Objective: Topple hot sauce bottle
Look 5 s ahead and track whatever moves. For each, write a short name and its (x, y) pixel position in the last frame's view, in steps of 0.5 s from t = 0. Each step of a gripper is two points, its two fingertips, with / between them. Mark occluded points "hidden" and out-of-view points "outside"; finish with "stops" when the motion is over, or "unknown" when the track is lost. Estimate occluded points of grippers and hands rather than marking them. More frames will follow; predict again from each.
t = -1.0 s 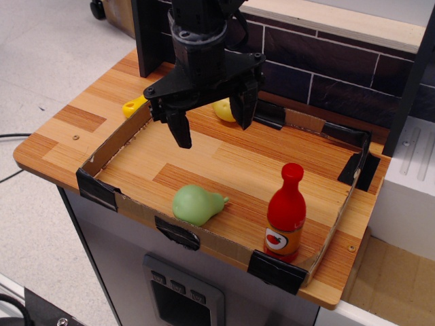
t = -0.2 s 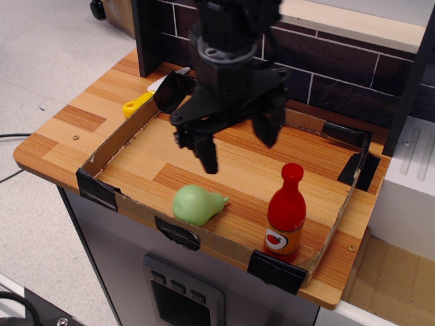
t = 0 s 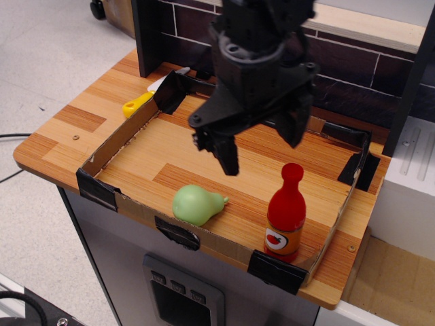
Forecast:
red hot sauce bottle: (285, 217) (286, 217) (286, 217) (290, 212) (296, 187) (301, 177) (305, 179) (286, 182) (266, 173) stops
black robot gripper: (232, 175)/(294, 147) (269, 200)/(325, 174) (283, 194)/(313, 179) (288, 183)/(309, 172) (279, 150)/(296, 137) (275, 143)/(289, 128) (264, 146)/(278, 132) (243, 157)/(259, 142) (225, 153)/(244, 137) (227, 163)/(257, 138) (238, 145)/(274, 117)

